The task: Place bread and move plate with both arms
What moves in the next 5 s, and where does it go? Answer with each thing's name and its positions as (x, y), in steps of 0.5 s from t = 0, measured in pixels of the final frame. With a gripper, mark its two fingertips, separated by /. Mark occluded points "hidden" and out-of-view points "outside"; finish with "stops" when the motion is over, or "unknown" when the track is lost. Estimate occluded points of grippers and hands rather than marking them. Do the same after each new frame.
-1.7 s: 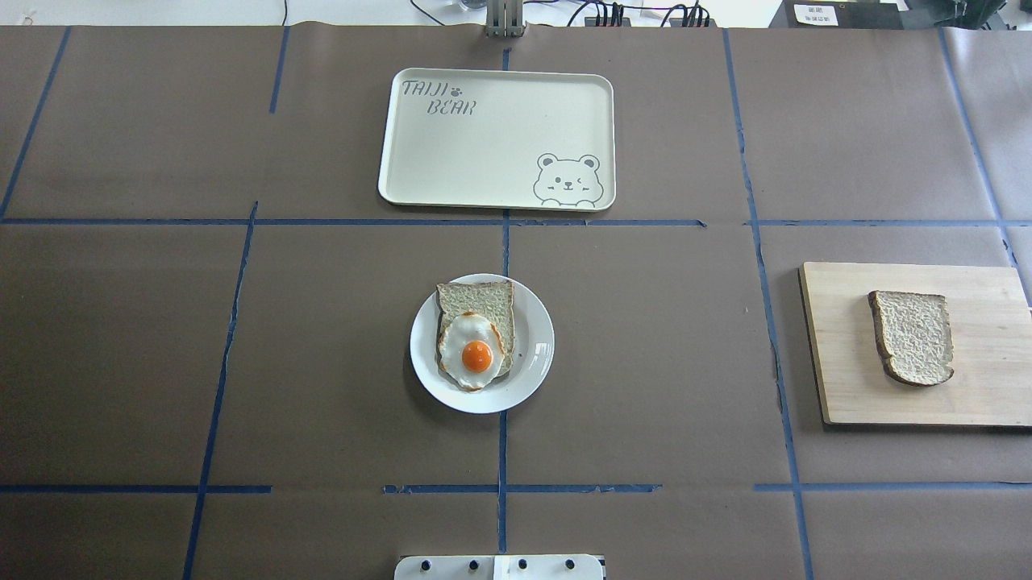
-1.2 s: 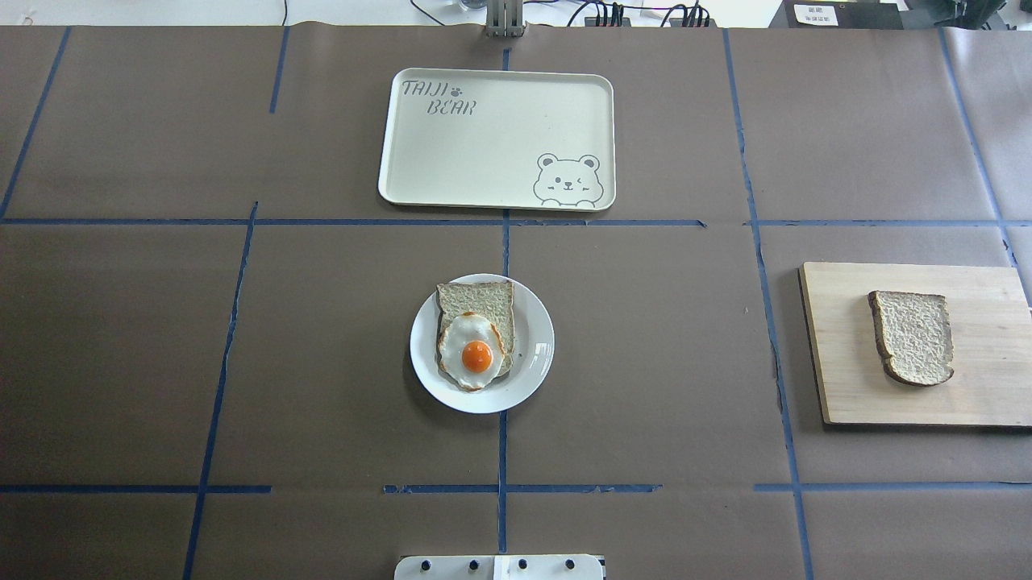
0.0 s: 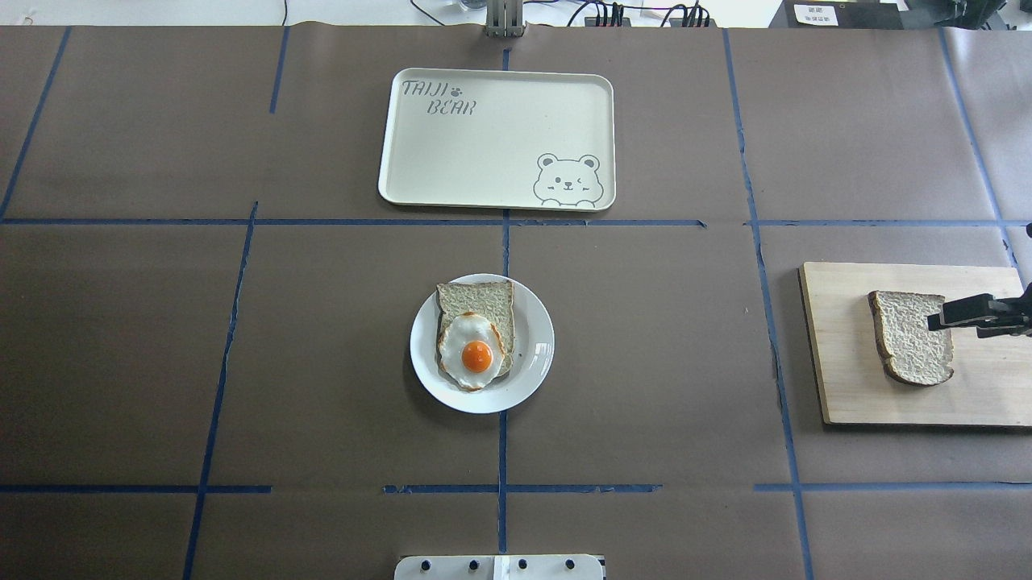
slice of bread: (913, 337) (913, 337) (913, 337) (911, 337) (904, 339) (891, 341) (856, 330) (763, 286) (597, 282) (490, 301) (475, 313)
robot's right gripper: (931, 323)/(977, 329) (925, 341)/(966, 346) (925, 347)/(961, 351) (929, 350)/(951, 352) (936, 351)/(939, 352) (925, 354)/(927, 354) (901, 341)/(903, 341) (809, 291)/(810, 291) (632, 281)/(633, 282) (514, 312)/(516, 312) (504, 324)/(506, 324)

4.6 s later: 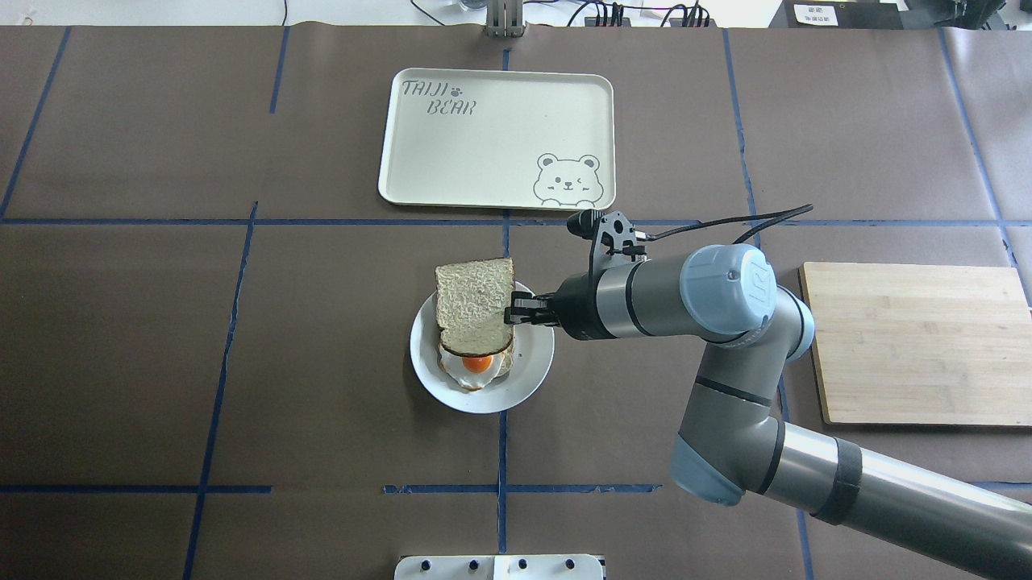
robot's left gripper: outside outside outside outside outside outside outside outside outside outside/(13, 263) (125, 293)/(166, 293)
robot's right gripper: (508, 316)/(510, 317) (504, 325)/(506, 325) (503, 330)/(513, 332) (513, 300)/(558, 306) (637, 215)/(693, 217) (824, 177)/(879, 158) (1029, 206)/outside outside outside stops

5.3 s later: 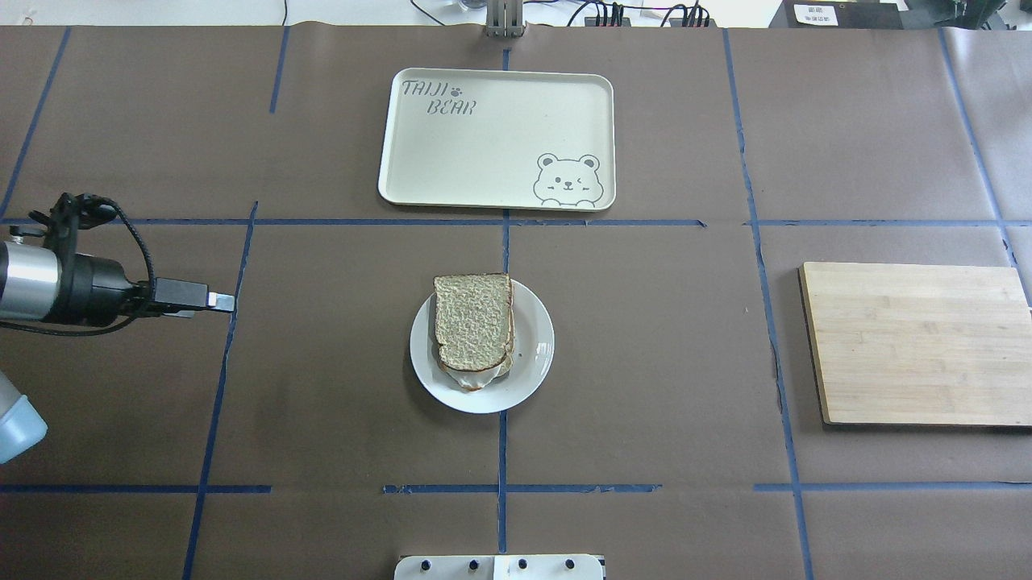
slice of bread: (472, 322) (472, 322) (472, 322) (472, 322) (474, 321) (482, 318) (490, 315) (495, 305) (478, 233) (461, 161) (465, 122)
white round plate: (482, 343) (482, 343) (482, 343) (482, 343) (482, 343) (489, 342) (496, 341) (500, 333) (488, 259) (475, 185) (480, 144)
bread slice with fried egg: (476, 333) (476, 333) (476, 333) (476, 333) (476, 333) (482, 332) (489, 330) (494, 322) (480, 249) (466, 177) (471, 137)
robot's left gripper: (199, 310)/(237, 304) (310, 328)/(346, 313) (393, 353)/(426, 335) (407, 353)/(430, 339) (417, 352)/(436, 340) (426, 348)/(437, 341) (436, 344)/(438, 343) (444, 337)/(446, 336) (447, 286)/(447, 284) (419, 198)/(419, 196) (440, 166)/(441, 164)

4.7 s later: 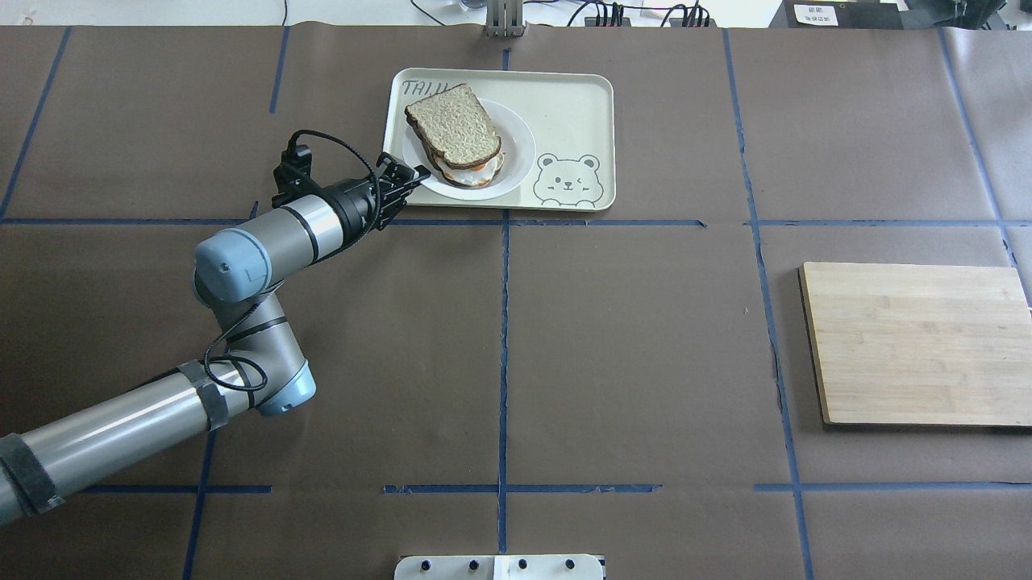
slice of bread: (453, 126) (477, 119) (484, 119) stops
white round plate: (469, 148) (490, 140) (500, 140) stops
bread slice with fried egg: (460, 142) (482, 133) (490, 134) stops
robot's left gripper: (424, 175)/(424, 172) (450, 163)/(451, 161) (462, 168)/(470, 150) (456, 200)/(488, 162) (402, 216)/(453, 197) (276, 220)/(338, 229) (38, 219)/(101, 242) outside outside outside outside

